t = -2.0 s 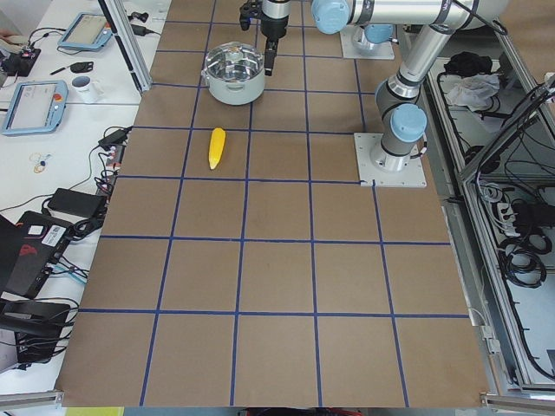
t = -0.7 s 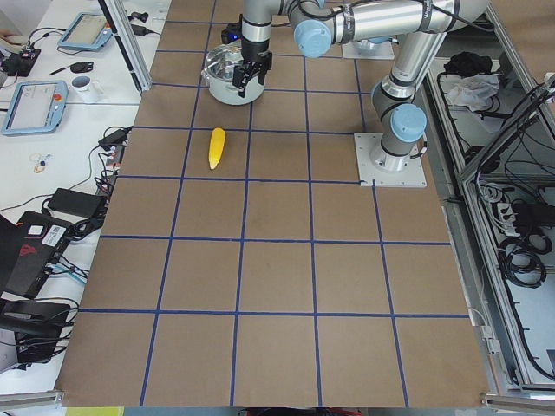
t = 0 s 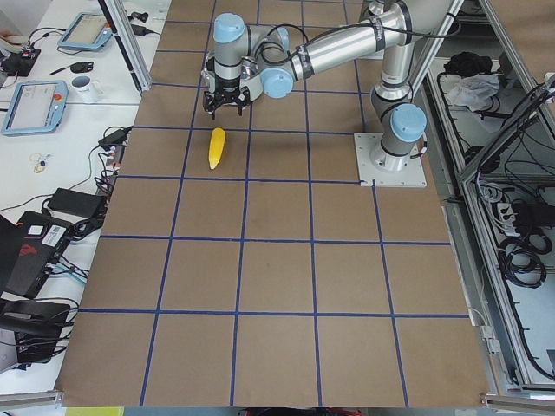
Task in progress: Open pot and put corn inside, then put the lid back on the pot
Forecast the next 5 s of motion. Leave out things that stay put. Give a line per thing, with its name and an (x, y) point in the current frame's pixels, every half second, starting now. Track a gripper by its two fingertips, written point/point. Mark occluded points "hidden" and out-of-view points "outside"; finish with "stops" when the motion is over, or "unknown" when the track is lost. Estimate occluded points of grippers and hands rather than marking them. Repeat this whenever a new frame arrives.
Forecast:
yellow corn cob: (217, 147) (217, 147) (217, 147) (217, 147) (217, 148) (217, 150) (219, 148) (222, 139) (225, 129) (226, 109) (226, 83)
glass pot lid: (234, 61) (234, 61) (234, 61) (234, 61) (234, 61) (234, 61) (234, 58) (235, 52) (236, 45) hidden hidden
left gripper: (212, 119)/(240, 115) (207, 130)/(235, 128) (202, 139)/(230, 139) (203, 145)/(230, 144) (205, 150)/(230, 149) (208, 152)/(227, 151) (211, 149)/(226, 148) (214, 138)/(229, 138) (217, 128)/(232, 127) (218, 107)/(233, 106) (218, 79)/(233, 79)
right gripper: outside outside outside outside (230, 45)/(232, 35) (230, 53)/(232, 44) (230, 54)/(232, 47) (232, 46)/(233, 39) (233, 37)/(234, 31) outside outside

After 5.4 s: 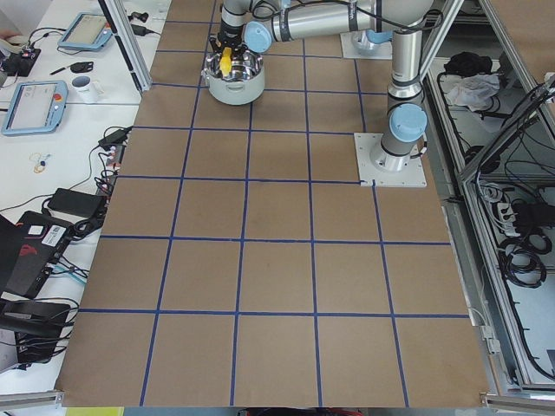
yellow corn cob: (225, 61) (228, 62) (230, 64) (231, 68) stops
glass pot lid: hidden hidden hidden hidden hidden hidden hidden (233, 45) (234, 51) (234, 57) (234, 59)
left gripper: (219, 56)/(233, 57) (221, 57)/(236, 58) (222, 56)/(238, 57) (220, 53)/(240, 54) (218, 51)/(242, 52) (218, 52)/(244, 50) (221, 70)/(242, 61) (225, 89)/(240, 76) (232, 88)/(241, 75) (239, 87)/(243, 74) (242, 88)/(244, 75)
right gripper: outside outside outside outside outside outside outside (232, 39)/(232, 34) (232, 45)/(232, 40) (232, 51)/(232, 46) (232, 53)/(232, 48)

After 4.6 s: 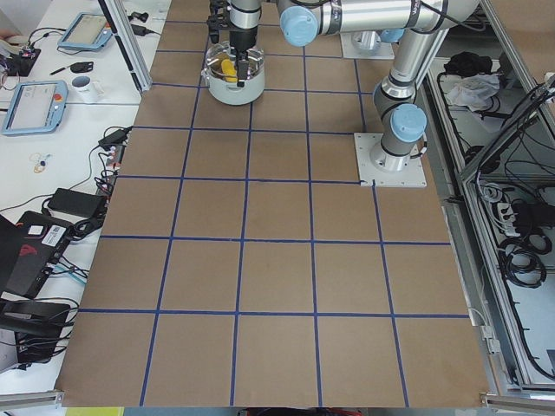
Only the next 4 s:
right gripper: (232, 52)/(232, 47) (232, 53)/(232, 48) (232, 55)/(232, 49) (232, 55)/(232, 50) (232, 56)/(232, 50) (232, 58)/(232, 48) (232, 55)/(232, 44) (232, 44)/(232, 34) (233, 27)/(234, 17)

